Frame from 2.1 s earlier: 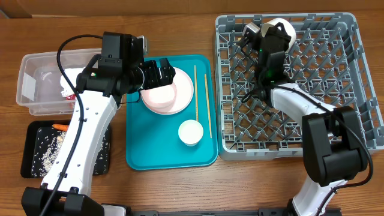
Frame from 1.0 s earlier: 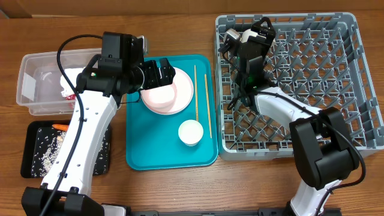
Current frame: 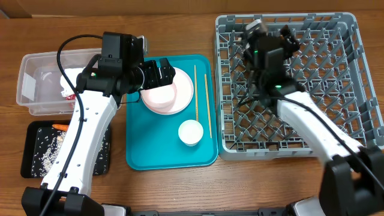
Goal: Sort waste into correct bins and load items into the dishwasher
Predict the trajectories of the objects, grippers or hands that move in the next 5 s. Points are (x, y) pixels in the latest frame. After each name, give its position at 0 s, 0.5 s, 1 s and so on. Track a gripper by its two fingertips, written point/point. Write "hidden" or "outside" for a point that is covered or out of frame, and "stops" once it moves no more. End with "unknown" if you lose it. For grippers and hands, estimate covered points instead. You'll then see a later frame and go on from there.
pink bowl: (160, 92) (160, 92) (160, 92) (160, 92) (160, 92) (160, 92) (160, 92) (160, 92) (162, 93) (165, 89) (178, 86)
robot's left gripper: (147, 79)/(174, 71) (147, 79)/(174, 71) (147, 79)/(174, 71) (147, 79)/(174, 71) (147, 79)/(174, 71) (147, 79)/(174, 71) (145, 85)/(172, 77) (133, 97)/(155, 90) (143, 100)/(155, 96) (148, 99)/(148, 99) (162, 88)/(162, 88)
robot's right gripper: (262, 43)/(288, 29) (279, 29)/(279, 29) (266, 32)/(266, 32) (265, 43)/(265, 43) (264, 48)/(264, 48) (267, 61)/(272, 61) (261, 80)/(266, 80) (261, 80)/(267, 80) (259, 80)/(268, 80) (257, 80)/(269, 81) (243, 83)/(252, 83)

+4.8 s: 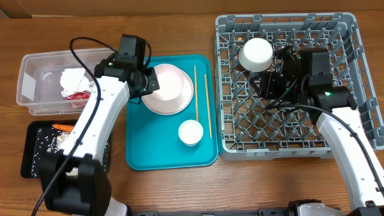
pink bowl: (166, 82) (196, 91) (200, 93) (203, 94) (206, 95) (209, 96) (217, 90) (254, 75) (303, 60) (300, 73) (290, 83)
robot's left gripper: (149, 86)/(149, 86) (176, 91)/(176, 91) (182, 94)/(182, 94) (183, 94)/(183, 94) (188, 95)/(188, 95) (186, 95)/(194, 95) (189, 77)/(202, 77) (178, 66)/(209, 68) (172, 65)/(205, 66) stops
robot's right gripper: (251, 81)/(261, 81) (233, 87)/(242, 86) (217, 93)/(227, 90) (219, 92)/(225, 90) (219, 92)/(224, 90) (224, 91)/(224, 91) (226, 87)/(226, 87) (287, 70)/(287, 70) (323, 64)/(323, 64) (309, 70)/(309, 70) (291, 75)/(291, 75)

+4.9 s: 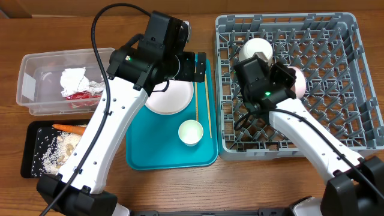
pink bowl: (290, 83) (287, 85) (289, 73) (288, 82) (280, 86) (262, 95) hidden (260, 97) stops
robot's left gripper: (172, 64)/(204, 66) (172, 64)/(204, 66) (143, 65)/(175, 62) (98, 74)/(126, 59) (100, 76)/(128, 62) (100, 79)/(129, 64) (108, 87)/(137, 73) (144, 92)/(176, 87) (160, 96)/(181, 94) (164, 115)/(184, 113) (163, 127)/(181, 125)
robot's right gripper: (293, 73)/(293, 73) (289, 74)/(289, 74) (293, 64)/(293, 64) (289, 73)/(289, 73) (275, 76)/(277, 73) (241, 82)/(258, 62) (243, 73)/(272, 64) (268, 75)/(297, 77) (291, 79)/(313, 87) stops

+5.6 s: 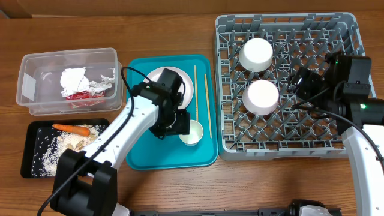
white paper cup: (191, 133) (191, 133) (191, 130) (195, 104) (194, 70) (205, 67) (220, 72) (229, 77) (235, 81) (239, 84) (240, 85)
robot's left gripper: (171, 133)/(188, 131) (175, 132)/(185, 131) (179, 131)/(180, 131) (182, 109)/(182, 109) (183, 68)/(183, 68) (189, 60)/(189, 60) (202, 62)/(202, 62) (221, 74)/(221, 74) (226, 77)/(226, 77) stops
robot's right gripper: (289, 78)/(314, 89) (289, 78)/(314, 89) (287, 77)/(314, 90) (276, 79)/(302, 87) (272, 82)/(297, 88) (252, 102)/(261, 81) (255, 107)/(255, 75) (255, 108)/(255, 74) (243, 113)/(240, 78) (243, 108)/(240, 77) (243, 108)/(240, 77)

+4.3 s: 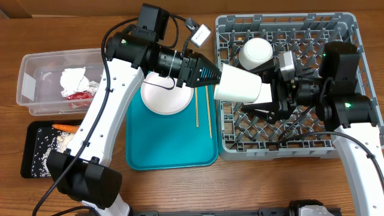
white paper cup: (238, 84) (239, 85) (241, 85) (241, 86) (240, 86) (240, 76) (252, 50) (277, 44) (281, 53) (286, 61) (287, 66)
robot's left gripper: (226, 77)/(226, 77) (226, 77)/(226, 77) (228, 79)/(228, 79) (229, 78)/(229, 79) (228, 74)/(229, 80) (213, 67)/(218, 73) (207, 67)/(213, 72) (198, 68)/(207, 71) (190, 75)/(201, 78) (195, 78)/(206, 81) (194, 79)/(205, 82)
robot's right gripper: (243, 108)/(240, 78) (243, 108)/(240, 77) (243, 108)/(240, 78) (243, 104)/(241, 79) (243, 105)/(241, 80) (240, 96)/(242, 75) (252, 57)/(267, 49) (269, 51)/(287, 52) (280, 45)/(300, 49) (282, 62)/(302, 65) (279, 65)/(298, 67)

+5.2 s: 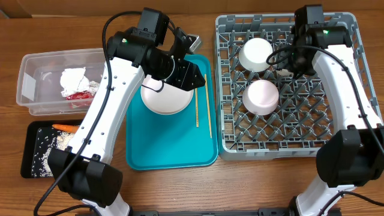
white paper cup: (287, 67) (287, 71) (284, 73) (284, 72) (285, 70) (284, 72) (281, 74) (279, 76) stops
robot's left gripper: (194, 80)/(204, 83) (193, 79)/(203, 83) (193, 79)/(204, 83) (189, 79)/(203, 83) (184, 79)/(198, 83) (183, 79)/(197, 83) (183, 80)/(197, 83) (183, 80)/(197, 83) (183, 80)/(197, 83) (180, 79)/(195, 82) (156, 75)/(187, 76)
robot's right gripper: (279, 66)/(298, 68) (281, 72)/(299, 75) (277, 72)/(301, 77) (275, 61)/(305, 67) (302, 49)/(303, 49) (297, 61)/(297, 61) (289, 72)/(289, 72) (286, 72)/(287, 72) (286, 71)/(288, 71) (282, 62)/(289, 65) (250, 69)/(262, 72)

